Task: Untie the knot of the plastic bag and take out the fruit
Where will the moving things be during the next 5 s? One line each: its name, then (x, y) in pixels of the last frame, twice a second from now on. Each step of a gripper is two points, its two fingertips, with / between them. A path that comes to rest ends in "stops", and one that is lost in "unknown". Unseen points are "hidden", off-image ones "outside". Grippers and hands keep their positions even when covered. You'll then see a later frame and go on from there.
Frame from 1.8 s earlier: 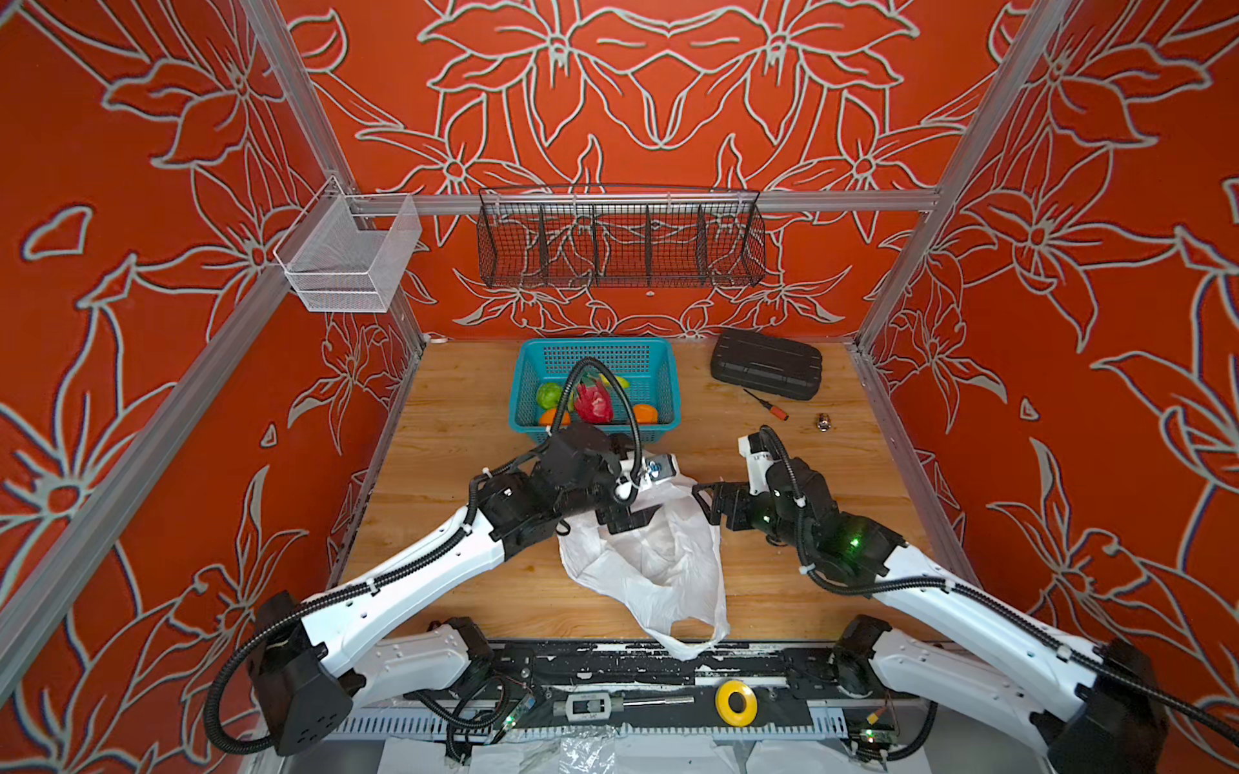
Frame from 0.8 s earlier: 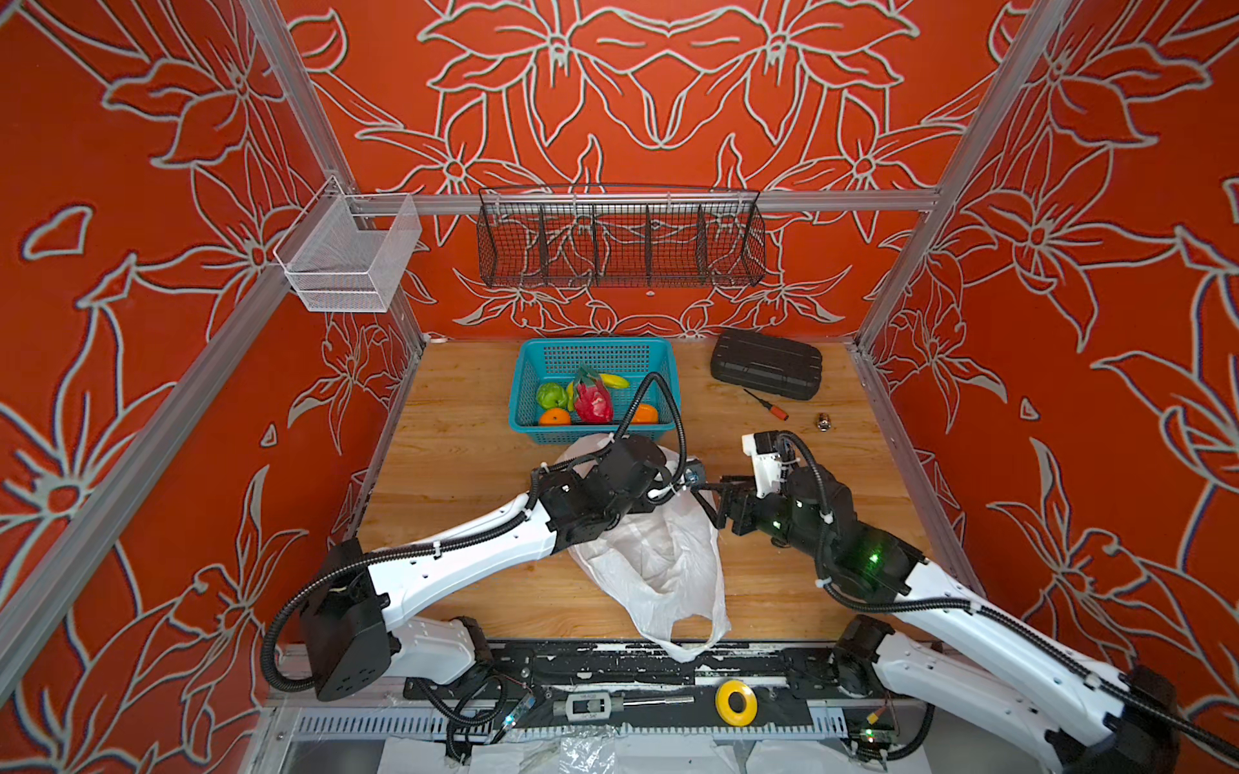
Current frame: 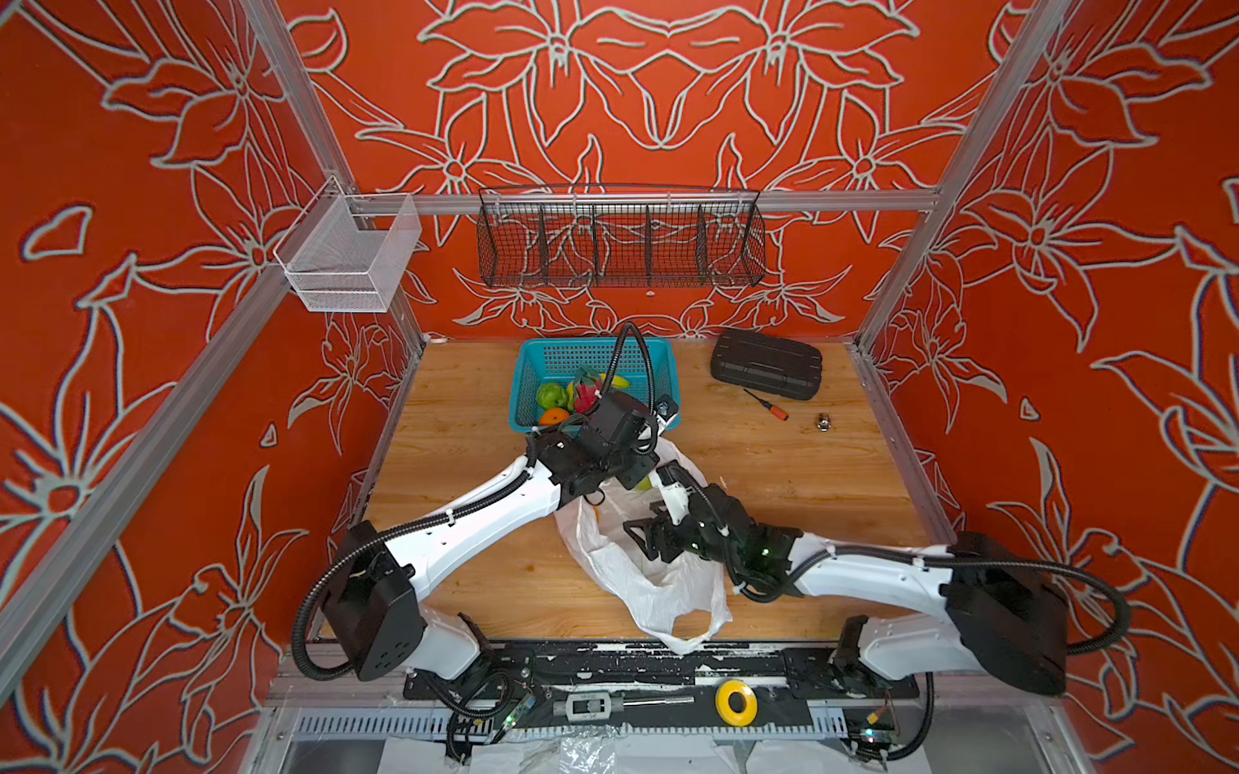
white plastic bag: (647, 544) (643, 536) (641, 530) (646, 530) (648, 530) (648, 524) (647, 517) (647, 522) (645, 534) (653, 537) (671, 536)
orange: hidden hidden hidden hidden (598, 505) hidden hidden hidden (596, 511) hidden (643, 513)
left gripper: (654, 461)/(645, 474) (641, 451)/(632, 463) (629, 455)/(619, 466) (631, 468)/(621, 481) stops
right gripper: (648, 507)/(623, 526) (631, 488)/(618, 510) (623, 474)/(614, 497) (636, 468)/(627, 494) (643, 471)/(632, 495) (642, 462)/(631, 485) (641, 455)/(627, 478) (645, 459)/(631, 480) (654, 468)/(643, 497) (656, 488)/(638, 507) (672, 481)/(651, 493)

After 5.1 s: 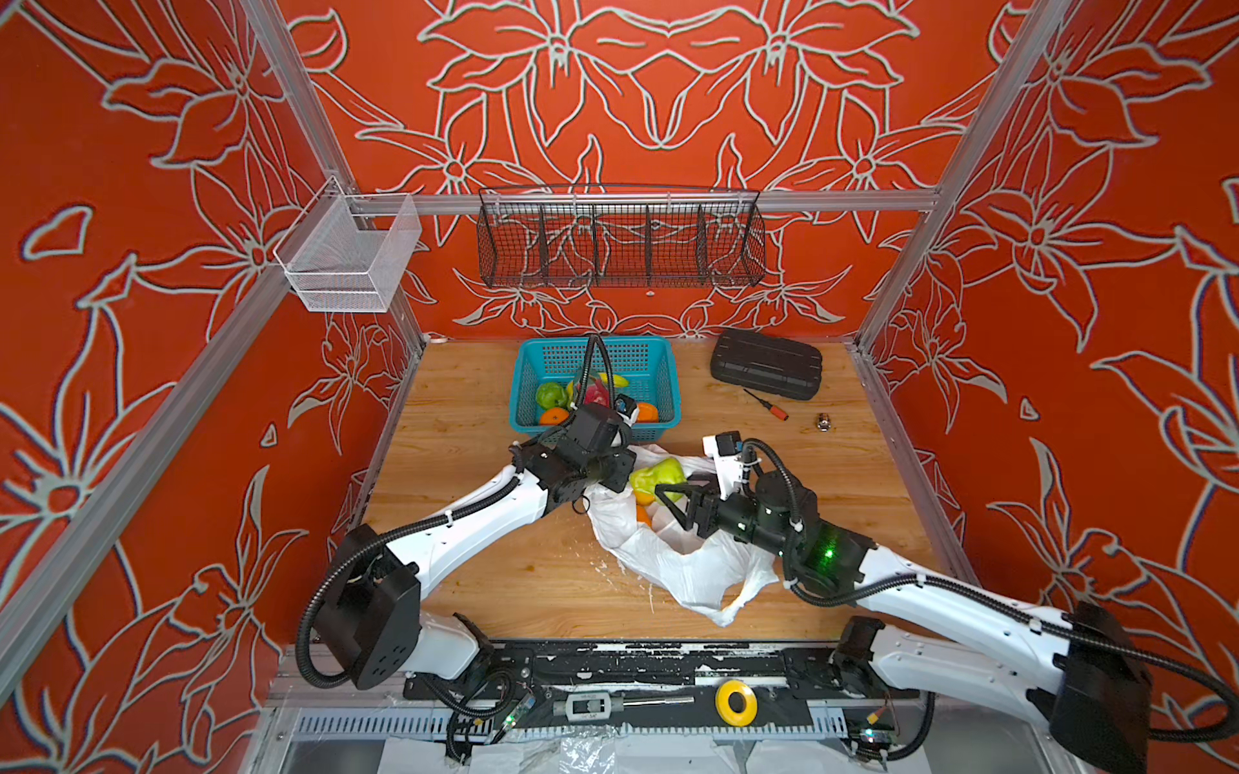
white plastic bag: (676, 536) (678, 530) (681, 530) (673, 531) (674, 534) (681, 541) (685, 553) (716, 579) (716, 579) (720, 561) (712, 534)
green fruit: (656, 480) (654, 468) (656, 472) (658, 471) (657, 455) (652, 402) hidden hidden hidden hidden (633, 391)
orange: (643, 513) (645, 517) (641, 521) (639, 522) (642, 515) (662, 500) (681, 505) hidden hidden (695, 503) (676, 491)
left gripper: (631, 472)/(621, 486) (623, 478)/(610, 505) (637, 484)/(639, 515) (660, 475)/(654, 505) (662, 452)/(654, 482) (657, 396)/(649, 425) (650, 379)/(637, 402) (650, 383)/(627, 401) (648, 385)/(625, 401) (647, 382)/(622, 400) (637, 358)/(627, 387)
right gripper: (676, 478)/(654, 490) (676, 464)/(652, 472) (678, 466)/(654, 476) (680, 471)/(666, 489) (683, 477)/(670, 496) (689, 490)/(666, 505) (707, 517)/(681, 532) (734, 528)/(709, 542) (730, 526)/(705, 540) (714, 494)/(691, 508) (695, 461)/(674, 474)

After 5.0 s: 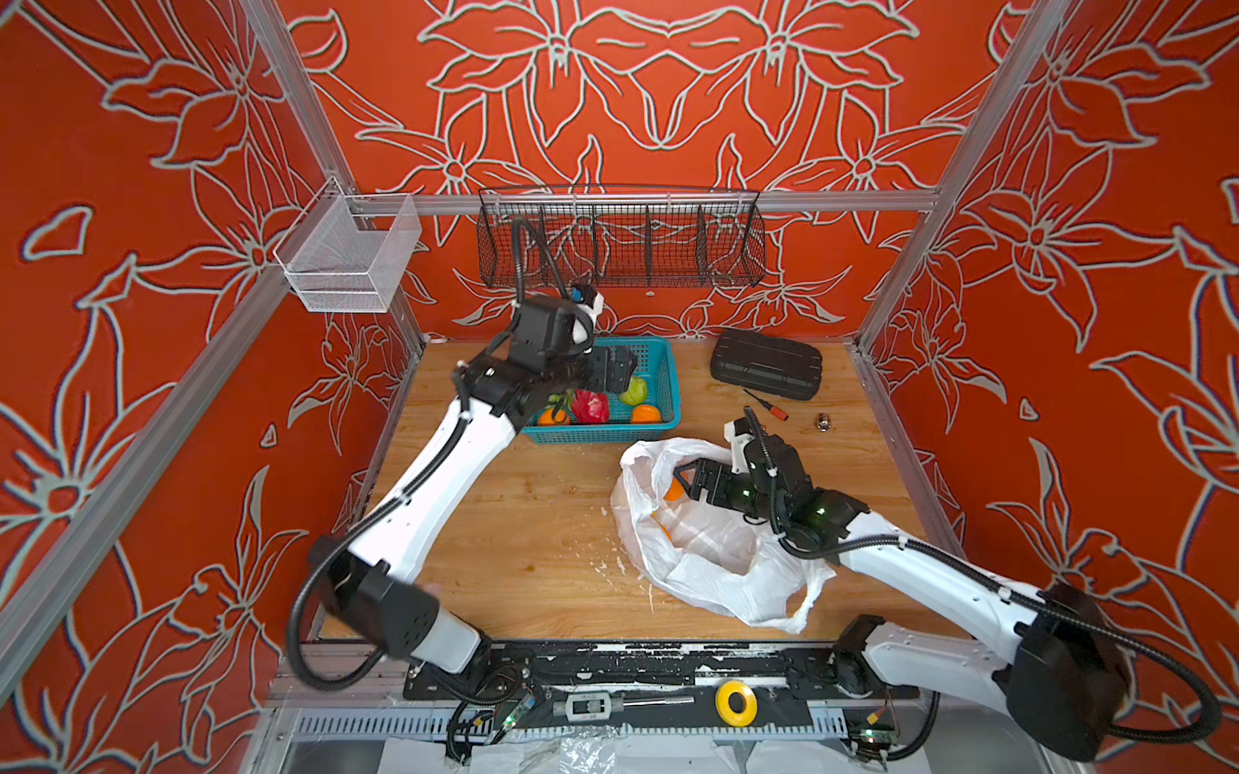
white plastic bag: (712, 534) (720, 530) (724, 540) (727, 542) (720, 547) (701, 557) (692, 552) (681, 544) (671, 537) stops
orange: (676, 491) (674, 490) hidden (675, 486) (673, 490) (669, 493) (666, 491) hidden (627, 522) stops
left gripper: (637, 358)/(627, 387) (664, 466)/(650, 501) (668, 480)/(658, 503) (665, 485)/(657, 500) (658, 490)/(651, 503) (643, 497)/(638, 511) (638, 501)/(632, 516) (630, 511)/(624, 525) (623, 515)/(618, 530) stops
right gripper: (695, 461)/(674, 474) (691, 455)/(672, 470) (710, 453)/(687, 466) (712, 472)/(688, 481) (676, 527)/(653, 542) (669, 546)/(649, 560) (661, 519)/(645, 535) (643, 516)/(630, 541) (634, 510)/(624, 540) (637, 505)/(623, 526) (649, 496)/(631, 512)

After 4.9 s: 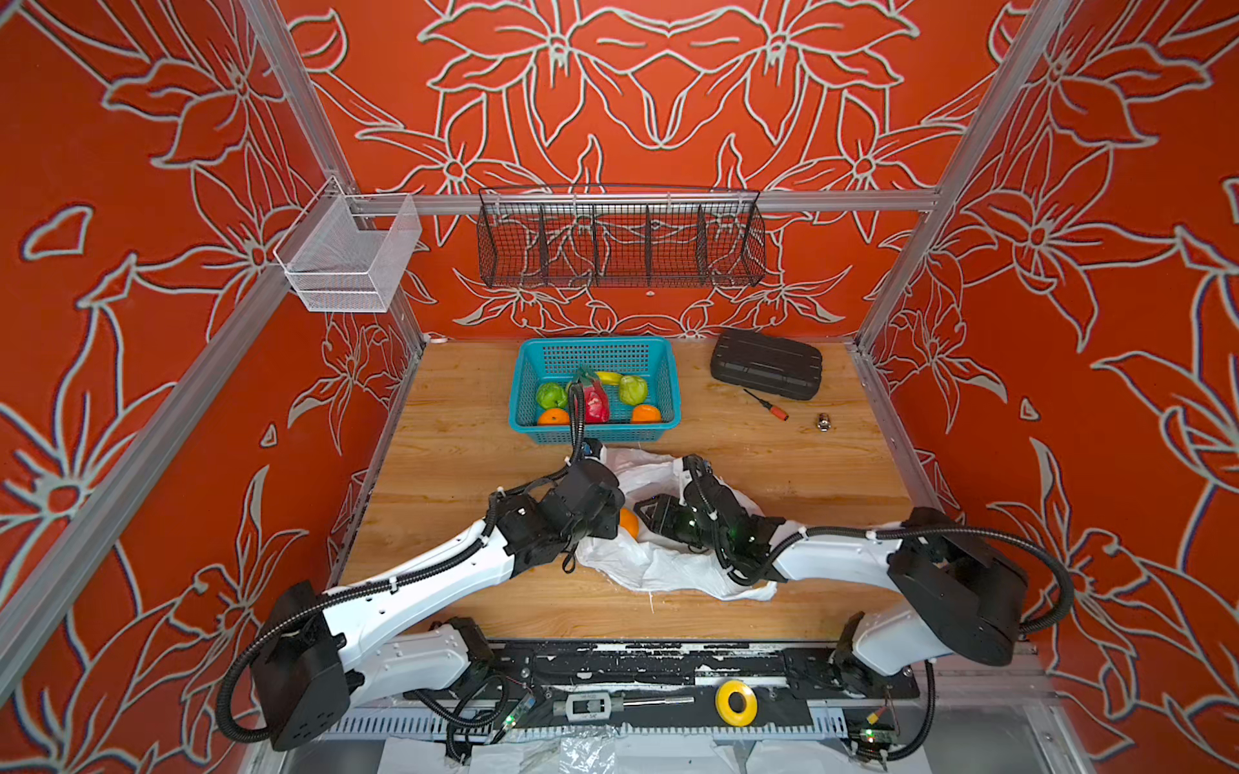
orange: (625, 522) (629, 522) hidden (629, 522) (641, 517) (656, 496) (653, 430) (635, 393) (618, 406) stops
left gripper: (619, 517)/(614, 532) (619, 517)/(614, 532) (619, 517)/(614, 532) (617, 517)/(611, 532) (616, 515)/(610, 530) (617, 509)/(610, 528) (615, 500)/(601, 535) (603, 502)/(589, 547) (599, 503)/(587, 550) (601, 503)/(590, 550) (611, 503)/(600, 545)
right gripper: (652, 497)/(633, 511) (637, 491)/(621, 517) (631, 495)/(619, 522) (641, 495)/(624, 514) (661, 493)/(640, 507) (678, 475)/(658, 484) (673, 409)/(655, 420) (645, 372)/(633, 394) (618, 382)/(613, 405) (609, 379)/(607, 404) (657, 384)/(642, 398)

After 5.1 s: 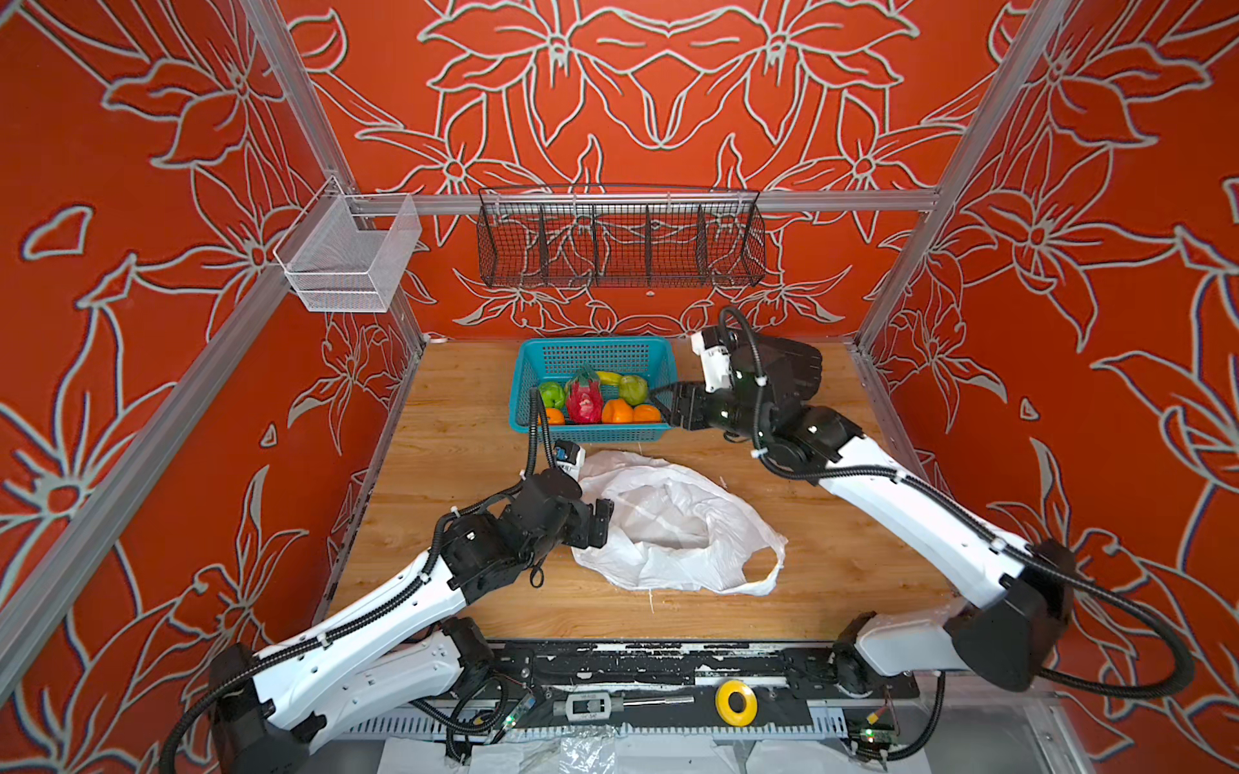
white plastic bag: (672, 522) (664, 524) (662, 540) (660, 534) (662, 534) (650, 526) (645, 511) (643, 507) (654, 507) stops
left gripper: (614, 503)/(602, 544) (616, 515)/(608, 534) (604, 499)/(596, 519) (594, 466)/(583, 507) (550, 464)/(542, 486) (552, 482)/(548, 501) (554, 486)/(550, 505) (552, 490)/(548, 509) (554, 486)/(552, 507) (566, 467)/(560, 492) (566, 472)/(563, 494)
right gripper: (670, 385)/(650, 397) (660, 497)/(639, 513) (652, 563)/(633, 580) (643, 511)/(625, 526) (621, 495)/(612, 522) (604, 478)/(594, 507) (589, 464)/(581, 493) (591, 466)/(583, 495) (602, 464)/(594, 493) stops

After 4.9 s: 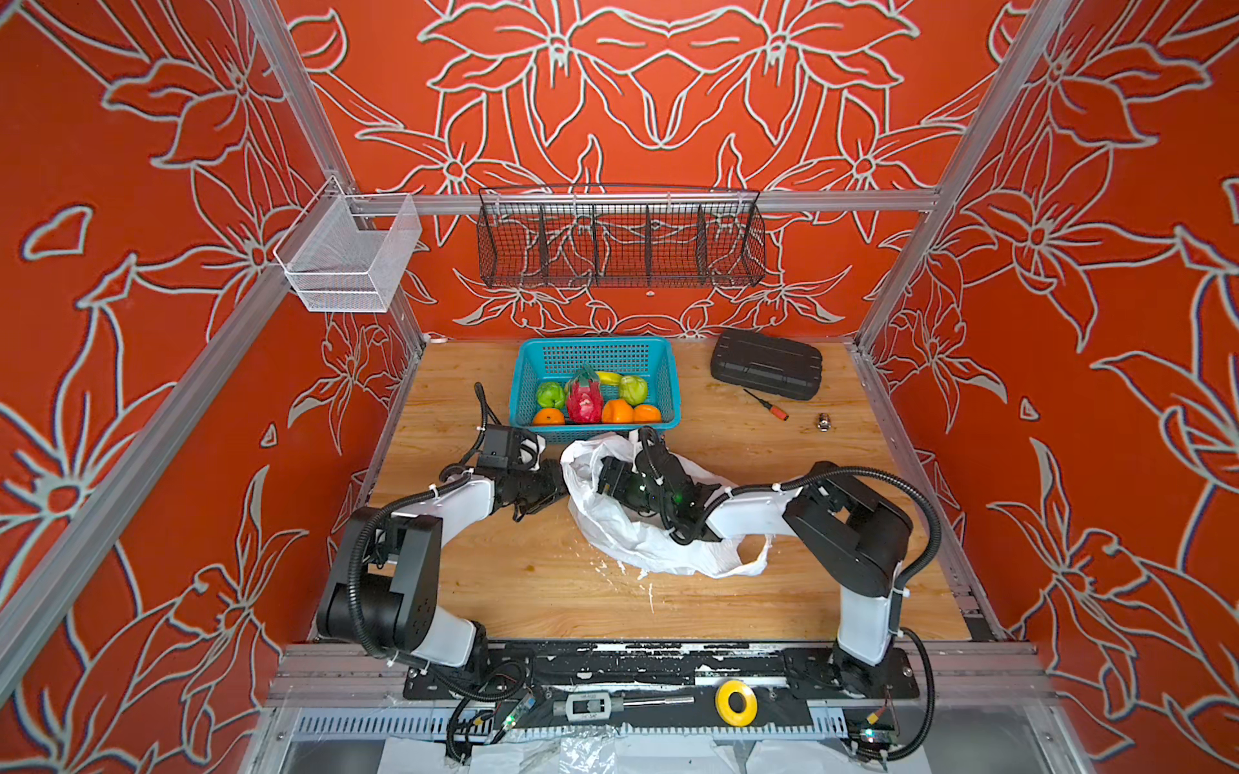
white plastic bag: (656, 509) (658, 509) (655, 509) (648, 513) (652, 521) (634, 542) stops
round yellow fruit: hidden hidden hidden (610, 490) (610, 499) (613, 516) (631, 500) (643, 459) (637, 407) (621, 391) hidden
left gripper: (567, 470)/(563, 493) (561, 478)/(561, 497) (557, 479)/(555, 500) (552, 482)/(550, 501) (554, 480)/(552, 499) (548, 474)/(543, 496) (540, 469)/(535, 492) (549, 459)/(541, 486) (575, 460)/(564, 491) (587, 493)/(581, 521) (587, 484)/(578, 516)
right gripper: (606, 461)/(598, 490) (610, 459)/(600, 486) (609, 461)/(599, 486) (618, 466)/(600, 480) (618, 474)/(600, 491) (619, 496)/(600, 508) (641, 486)/(618, 496) (654, 446)/(629, 456) (644, 390)/(624, 402) (623, 370)/(612, 387) (602, 361)/(595, 381)

